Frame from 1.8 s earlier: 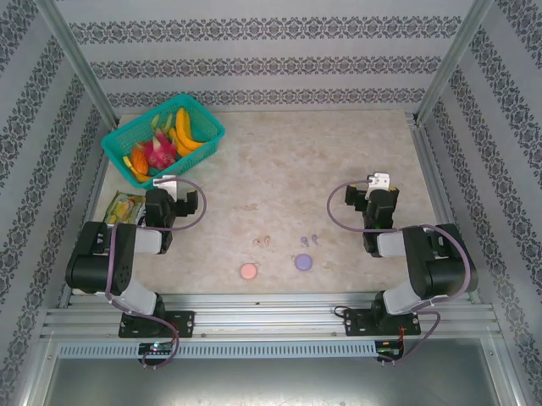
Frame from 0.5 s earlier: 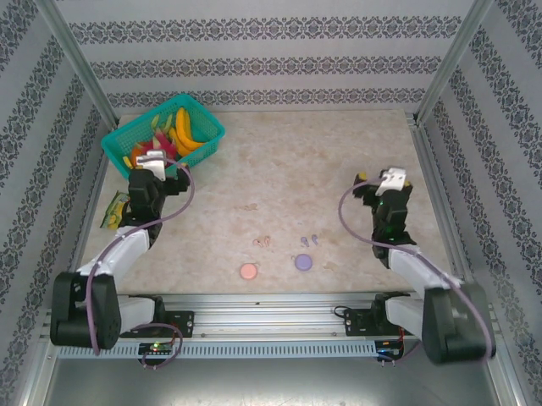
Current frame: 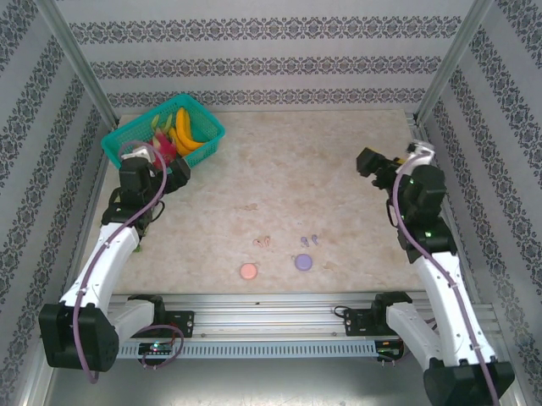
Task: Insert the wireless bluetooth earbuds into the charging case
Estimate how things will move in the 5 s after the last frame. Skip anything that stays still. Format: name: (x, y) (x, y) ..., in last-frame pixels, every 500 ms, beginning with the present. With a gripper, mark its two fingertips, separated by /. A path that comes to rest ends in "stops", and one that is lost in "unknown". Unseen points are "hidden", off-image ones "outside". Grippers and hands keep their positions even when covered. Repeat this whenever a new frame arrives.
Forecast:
pink round charging case: (248, 271) (248, 271) (248, 271) (248, 271) hidden hidden (237, 266) (237, 266) (237, 266) (237, 266) hidden
robot's left gripper: (155, 176)/(182, 165) (175, 214)/(197, 197) (173, 212)/(197, 195) (174, 214)/(198, 197) (172, 208)/(197, 193) (172, 208)/(197, 193) (174, 208)/(198, 193) (174, 208)/(199, 193) (170, 208)/(194, 192) (165, 207)/(189, 191) (165, 206)/(189, 190)
robot's right gripper: (366, 149)/(393, 160) (273, 232)/(302, 227) (243, 263)/(272, 255) (235, 267)/(264, 267) (230, 270)/(258, 277) (229, 273)/(258, 280) (224, 265)/(251, 273) (222, 257)/(251, 263) (221, 259)/(252, 256) (223, 263)/(253, 258) (222, 265)/(252, 261)

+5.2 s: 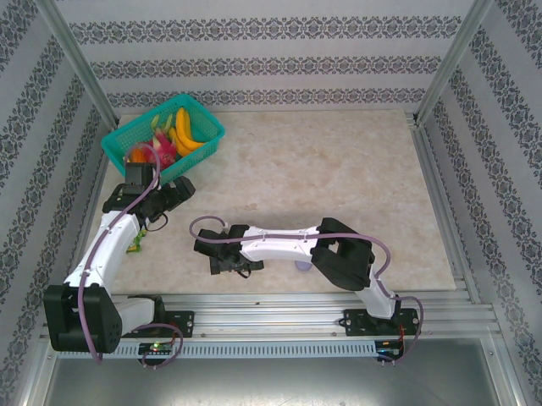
robot's left gripper: (166, 206)/(190, 190) (166, 207)/(190, 190) (166, 208)/(190, 191) (166, 208)/(190, 192) (167, 209)/(190, 193) (167, 209)/(190, 193) (167, 209)/(190, 193) (167, 209)/(190, 192) (169, 212)/(192, 195) (186, 216)/(204, 198) (218, 208)/(237, 197)
robot's right gripper: (223, 265)/(253, 262) (225, 267)/(251, 264) (228, 267)/(251, 264) (228, 268)/(248, 266) (228, 266)/(248, 264) (230, 265)/(248, 264) (231, 265)/(246, 263) (231, 250)/(246, 250) (245, 218)/(259, 219) (259, 191)/(272, 195) (259, 184)/(271, 191)

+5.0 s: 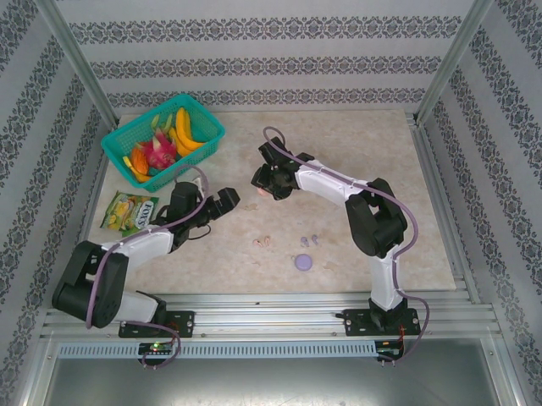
robot's left gripper: (219, 208)/(237, 197) (232, 201)/(249, 195) (239, 201)/(253, 196) (246, 194)/(257, 190) (248, 194)/(258, 190) (253, 191)/(259, 188) (255, 190)/(259, 189) (256, 190)/(258, 189) (257, 193)/(259, 192) (256, 184)/(258, 184) (255, 189)/(258, 188)
robot's right gripper: (259, 184)/(271, 191) (256, 182)/(267, 191) (254, 180)/(264, 190) (254, 182)/(264, 191) (253, 182)/(263, 192) (254, 181)/(263, 191) (254, 182)/(263, 192) (253, 181)/(264, 194) (272, 170)/(285, 188) (285, 174)/(300, 185) (263, 189)/(277, 193)

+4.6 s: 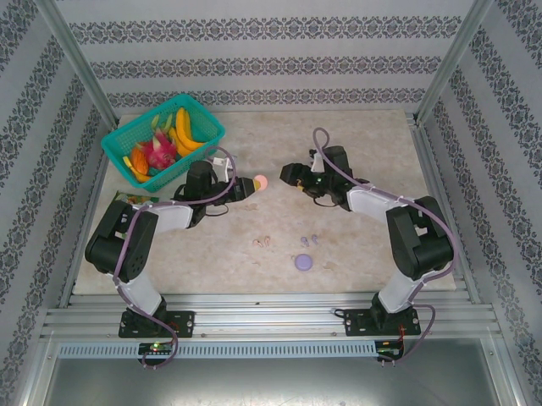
robot's right gripper: (280, 176)/(294, 184) (263, 190)/(276, 193) (270, 185)/(282, 190) (276, 185)/(288, 190) (261, 183)/(272, 186) (265, 180)/(276, 184) (268, 183)/(279, 187) (283, 184)/(290, 189) (276, 181)/(281, 184) (272, 180)/(276, 183) (277, 182)/(282, 185)

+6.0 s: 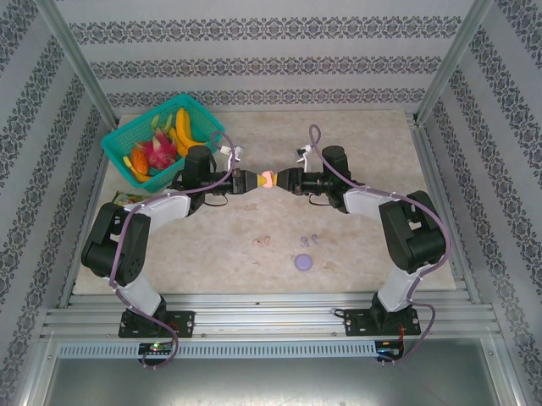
robot's left gripper: (263, 181)/(265, 181) (263, 181)/(264, 181) (263, 181)/(264, 181) (262, 181)/(268, 180) (254, 177)/(267, 176) (242, 178)/(259, 177) (236, 186)/(255, 185) (236, 182)/(255, 180) (244, 179)/(262, 178) (247, 172)/(262, 170) (248, 172)/(260, 171)

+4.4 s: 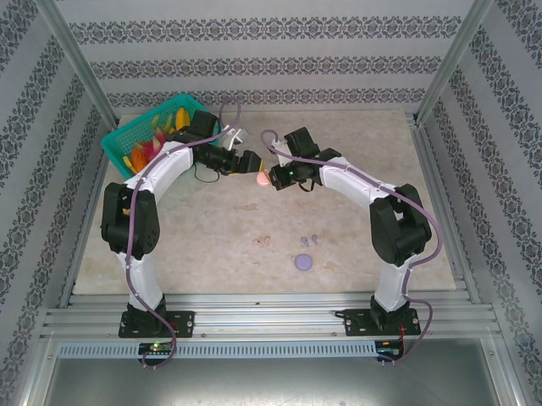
robot's left gripper: (247, 171)/(263, 170) (247, 172)/(261, 170) (250, 182)/(260, 179) (254, 183)/(261, 180) (258, 184)/(264, 182) (264, 189)/(270, 188) (264, 187)/(270, 187) (268, 189)/(272, 188) stops

